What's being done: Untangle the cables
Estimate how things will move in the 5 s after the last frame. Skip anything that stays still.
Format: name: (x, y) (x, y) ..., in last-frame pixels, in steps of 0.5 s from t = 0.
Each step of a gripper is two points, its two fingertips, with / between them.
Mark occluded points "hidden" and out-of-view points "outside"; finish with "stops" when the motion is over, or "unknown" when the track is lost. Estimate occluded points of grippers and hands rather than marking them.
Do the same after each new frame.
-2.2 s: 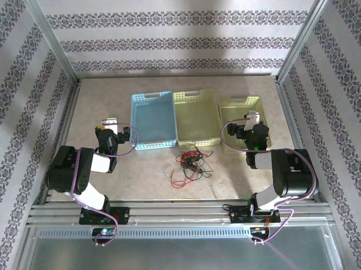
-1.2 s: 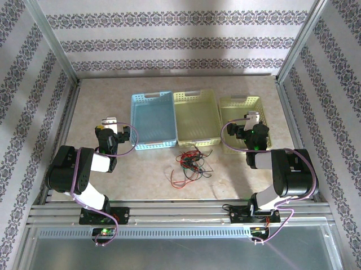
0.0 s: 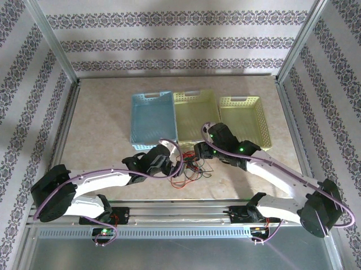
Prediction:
black cable: (199, 168) (199, 168) (199, 169) (197, 167) (196, 166) (197, 164) (221, 136) (243, 116) (245, 122) (240, 120) (240, 119)
robot's left gripper: (165, 154)/(182, 164) (177, 156)/(193, 168) (182, 158)/(191, 164) (184, 159)/(187, 161) stops
robot's right gripper: (197, 148)/(207, 146) (197, 153)/(208, 151) (198, 154)/(205, 153) (197, 158)/(206, 156) (199, 163)/(208, 162) (205, 164)/(205, 164) (227, 131)/(227, 131) (271, 107)/(271, 107) (257, 115)/(257, 115) (238, 127)/(248, 132) (201, 149)/(209, 150)

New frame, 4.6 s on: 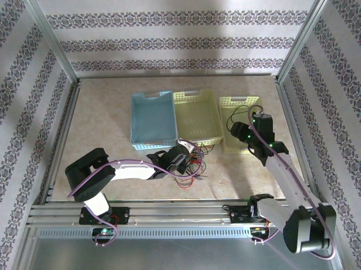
black cable: (196, 160) (196, 160) (196, 160) (197, 158) (209, 150) (230, 136) (254, 115) (265, 100) (253, 117) (241, 132) (240, 131)
robot's right gripper: (235, 127)/(244, 132) (197, 154)/(205, 154) (199, 153)/(200, 153) (200, 151)/(200, 151) (218, 132)/(218, 132) (254, 114)/(254, 114) (275, 102)/(275, 102) (286, 81)/(286, 81) (254, 118)/(254, 118) (245, 124)/(257, 133) (229, 130)/(240, 134)

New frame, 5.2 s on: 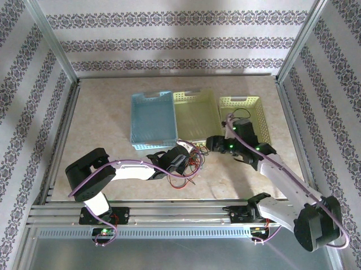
black cable: (199, 154) (199, 153) (198, 153) (200, 153) (201, 154) (200, 154) (201, 155) (223, 138) (240, 121) (255, 105) (257, 105)
robot's right gripper: (207, 142)/(217, 143) (199, 154)/(210, 153) (203, 154)/(203, 154) (213, 147)/(213, 147) (209, 151)/(215, 151) (202, 160)/(208, 160) (209, 155)/(209, 155) (248, 125)/(248, 125) (271, 99)/(271, 99) (273, 85)/(273, 85) (250, 122)/(250, 122)

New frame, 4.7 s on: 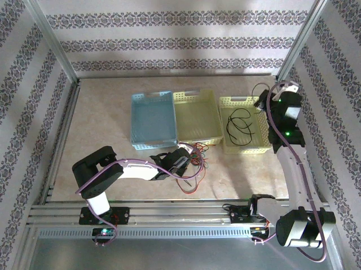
black cable: (261, 99) (255, 109) (249, 120) (244, 128) stops
robot's left gripper: (182, 160)/(183, 161) (182, 160)/(183, 161) (182, 160)/(183, 161) (182, 160)/(183, 161) (183, 158)/(184, 159) (184, 158)/(185, 159) (185, 160)/(187, 162) (190, 163)/(190, 163) (192, 157)/(192, 157) stops
robot's right gripper: (266, 91)/(266, 91) (247, 130)/(247, 130) (242, 130)/(242, 130) (243, 116)/(251, 122) (213, 138)/(219, 140) (205, 154)/(211, 156) (204, 154)/(208, 155) (204, 149)/(209, 150) (201, 151)/(206, 153) (196, 152)/(201, 154) (196, 149)/(200, 150)

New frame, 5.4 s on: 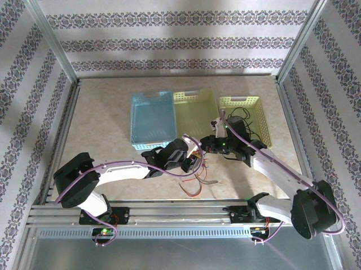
black cable: (203, 166) (213, 131) (238, 103) (238, 112) (238, 120) (238, 128) stops
red cable: (194, 175) (194, 175) (194, 175) (194, 175) (194, 175) (194, 175) (195, 174) (196, 173) (209, 151) (223, 146) (214, 143)
red cable: (197, 155) (198, 153) (198, 153) (198, 153) (198, 153) (198, 153) (197, 152) (196, 152) (200, 153) (229, 160) (218, 159)
green cable: (198, 160) (199, 159) (199, 159) (199, 159) (199, 159) (199, 159) (198, 158) (197, 156) (204, 155) (232, 156) (219, 155)
robot's left gripper: (193, 153)/(199, 158) (186, 149)/(199, 159) (184, 149)/(198, 159) (184, 149)/(198, 160) (183, 149)/(198, 160) (177, 147)/(192, 155) (175, 149)/(190, 156) (182, 149)/(194, 155) (185, 152)/(191, 155) (183, 157)/(188, 160) (183, 152)/(196, 160)
robot's right gripper: (198, 145)/(198, 145) (221, 111)/(221, 111) (240, 85)/(240, 85) (240, 116)/(240, 116) (237, 123)/(244, 128) (226, 120)/(234, 123) (203, 175)/(210, 175) (208, 172)/(208, 172) (222, 144)/(222, 144) (234, 129)/(234, 129) (212, 129)/(212, 129)

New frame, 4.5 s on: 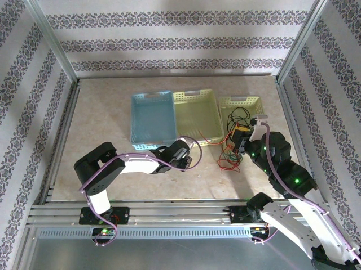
red cable: (223, 146) (214, 143) (205, 141) (199, 130) (202, 117) (221, 106) (208, 122) (193, 155) (192, 158) stops
red cable: (229, 160) (218, 159) (208, 157) (195, 159) (190, 160) (198, 152) (188, 156) (177, 149) (172, 142) (172, 144) (172, 146)
green cable: (232, 156) (219, 155) (206, 155) (201, 150) (193, 150) (221, 139) (204, 149) (190, 160) (171, 157) stops
robot's left gripper: (183, 157)/(188, 160) (183, 152)/(196, 160) (189, 155)/(193, 158) (184, 161)/(184, 161) (178, 165)/(179, 166) (178, 165)/(178, 166) (171, 160)/(171, 160) (168, 134)/(169, 134) (175, 131)/(175, 131) (179, 135)/(179, 135) (178, 134)/(178, 134)
robot's right gripper: (234, 129)/(234, 129) (211, 129)/(211, 129) (203, 124)/(203, 124) (214, 111)/(214, 111) (222, 89)/(222, 89) (246, 72)/(246, 72) (227, 94)/(227, 94) (214, 150)/(214, 150) (207, 155)/(216, 154) (174, 167)/(183, 159) (173, 157)/(183, 150)

